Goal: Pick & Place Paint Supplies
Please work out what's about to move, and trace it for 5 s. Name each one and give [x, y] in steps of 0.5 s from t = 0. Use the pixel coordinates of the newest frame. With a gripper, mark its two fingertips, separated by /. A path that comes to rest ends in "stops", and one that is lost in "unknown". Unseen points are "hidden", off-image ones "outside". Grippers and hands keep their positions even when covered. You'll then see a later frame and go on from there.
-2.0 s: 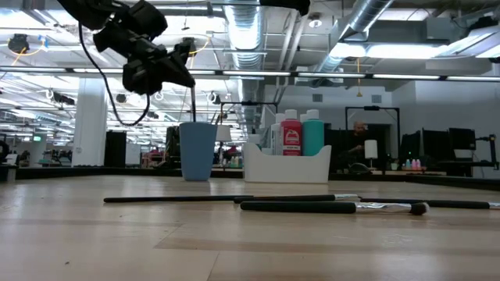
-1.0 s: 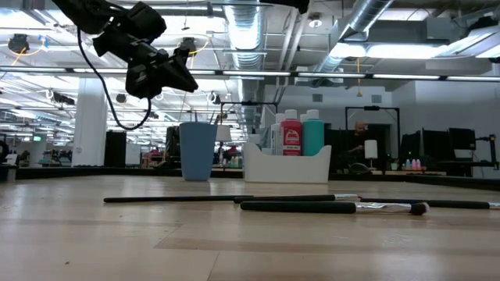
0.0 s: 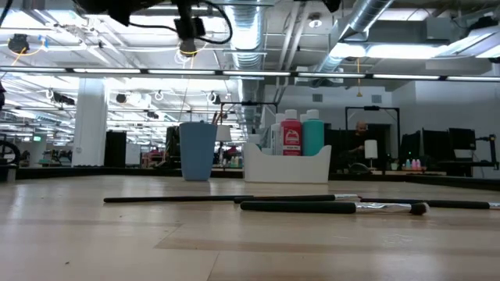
long thin black paintbrush: [189, 198] [189, 198] [189, 198] [189, 198] [189, 198] [189, 198] [189, 198] [189, 198] [189, 198] [180, 192] [217, 83]
robot's left gripper: outside [213, 37]/[213, 37] [213, 88]/[213, 88] [248, 133]/[249, 133] [257, 138]/[257, 138] [270, 156]/[270, 156] [262, 175]/[266, 172] [262, 181]/[266, 180] [261, 205]/[264, 206] [250, 197]/[250, 197] [260, 72]/[260, 72]
robot's right gripper: outside/[291, 0] outside outside outside outside outside stops

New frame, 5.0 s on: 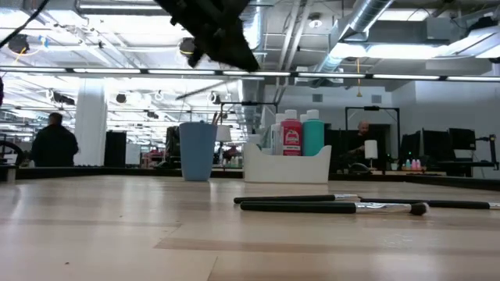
long thin black paintbrush: [217, 83] [215, 90] [212, 98] [207, 112] [197, 138] [195, 143] [201, 145] stops
robot's left gripper: [260, 72]/[260, 72] [211, 39]/[211, 38] [214, 62]/[214, 62] [223, 84]/[223, 84] [227, 91]/[228, 90] [224, 76]/[229, 72] [241, 50]/[247, 40] [291, 98]/[299, 90] [339, 166]/[349, 163] [334, 188]/[344, 187] [343, 204]/[353, 205]

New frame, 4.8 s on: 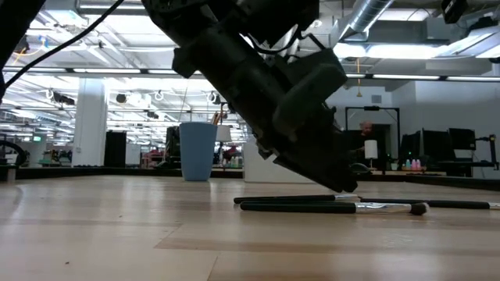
fine-tipped black brush with silver ferrule: [298, 198] [288, 197] [282, 196] stops
robot's left gripper: [342, 189]/[351, 189] [340, 196]/[350, 196] [255, 112]/[267, 105] [258, 146]/[273, 135] [249, 146]/[264, 135] outside outside outside outside outside outside
robot's right gripper: outside outside outside outside outside [385, 35]/[383, 46] [325, 86]/[327, 94] [278, 145]/[283, 147] [240, 179]/[253, 176] [243, 186]/[254, 183] [244, 179]/[255, 178]

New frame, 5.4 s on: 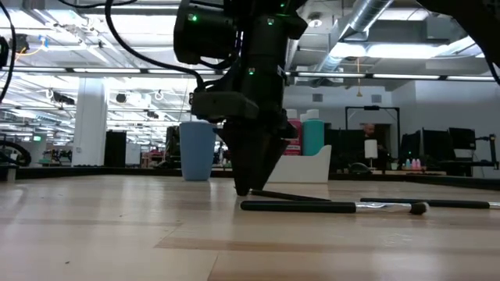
fine-tipped black brush with silver ferrule: [283, 196] [268, 192] [252, 188] [254, 188] [255, 189] [256, 189] [259, 188] [258, 181] [245, 170] [205, 184] [198, 187]
robot's left gripper: outside outside outside [106, 46]/[106, 46] [101, 76]/[101, 76] [100, 76]/[100, 76] [96, 85]/[96, 85] [96, 86]/[96, 86] [98, 86]/[98, 86] [81, 71]/[81, 71] [61, 2]/[61, 2]
robot's right gripper: [247, 204]/[260, 201] [263, 208]/[263, 208] [205, 133]/[205, 133] [242, 109]/[243, 110] [246, 179]/[253, 178] [218, 176]/[227, 176] [228, 199]/[236, 198] [240, 198]/[240, 198] [217, 152]/[217, 152] [189, 69]/[189, 69] [155, 112]/[159, 115]

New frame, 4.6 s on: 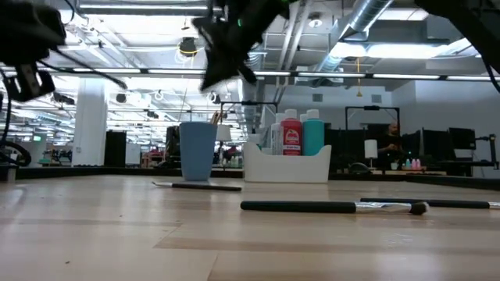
fine-tipped black brush with silver ferrule: [198, 187] [198, 187] [199, 187] [199, 187] [202, 186] [199, 173] [184, 178] [175, 185] [177, 186] [184, 185] [231, 188]
robot's left gripper: [67, 51]/[67, 51] [61, 4]/[61, 4] [59, 11]/[59, 11] [70, 31]/[69, 31] [70, 29]/[70, 29] [70, 28]/[70, 28] [70, 27]/[70, 26] [70, 25]/[70, 25] [71, 23]/[71, 23] [72, 21]/[72, 20] [73, 19]/[73, 19]
robot's right gripper: [197, 85]/[197, 85] [152, 122]/[160, 126] [155, 157]/[167, 159] [157, 175]/[168, 176] [170, 198]/[171, 198] [171, 178]/[171, 178] [164, 119]/[164, 119] [209, 123]/[211, 124] [179, 152]/[193, 156] [183, 186]/[195, 187] [244, 200]/[244, 200]

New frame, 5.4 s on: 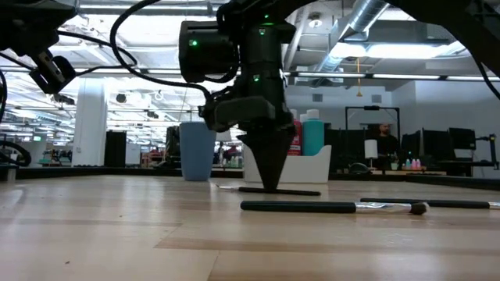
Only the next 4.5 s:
fine-tipped black brush with silver ferrule: [269, 190] [258, 170] [248, 154] [237, 137] [222, 114] [210, 96] [197, 77] [190, 94] [184, 111] [196, 147]
robot's left gripper: [73, 14]/[73, 14] [73, 10]/[73, 10] [74, 8]/[73, 8] [74, 8]/[73, 7] [74, 5]/[74, 5] [74, 5]/[74, 4] [78, 7]/[78, 7] [78, 7]/[78, 6] stops
robot's right gripper: [274, 197]/[274, 197] [264, 175]/[264, 175] [249, 151]/[249, 151] [241, 143]/[241, 143] [226, 109]/[226, 109] [202, 83]/[202, 83] [197, 77]/[197, 77] [192, 84]/[192, 84] [185, 112]/[185, 112] [187, 117]/[190, 118]

